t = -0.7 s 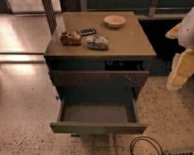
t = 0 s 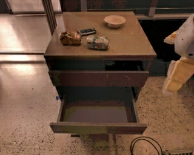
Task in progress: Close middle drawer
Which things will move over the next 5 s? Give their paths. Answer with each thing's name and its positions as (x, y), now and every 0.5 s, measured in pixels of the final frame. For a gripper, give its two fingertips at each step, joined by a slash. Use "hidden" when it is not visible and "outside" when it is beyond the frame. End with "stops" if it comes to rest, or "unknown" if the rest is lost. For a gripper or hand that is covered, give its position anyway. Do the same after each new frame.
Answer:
robot gripper: (165, 41)/(166, 94) (155, 62)/(154, 105) (149, 78)/(149, 99) (148, 86)/(149, 92) (145, 100)/(146, 102) (140, 114)/(141, 116) (136, 123)/(137, 125) (132, 132)/(133, 134) (124, 142)/(125, 144) (115, 150)/(116, 152) (107, 154)/(108, 154)

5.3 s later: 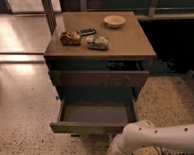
gray drawer: (99, 111) (99, 111) (99, 111) (99, 111) (99, 109) (99, 106) (99, 104) (99, 100) (99, 97) (99, 95) (99, 94)
robot gripper: (106, 154)/(108, 154) (101, 150)/(102, 151) (97, 142)/(98, 144) (95, 138)/(96, 139) (95, 133)/(96, 135) (95, 129)/(96, 130) (95, 125)/(96, 127) (95, 120)/(96, 122) (95, 116)/(96, 117) (94, 114)/(95, 116) (93, 111)/(94, 112)

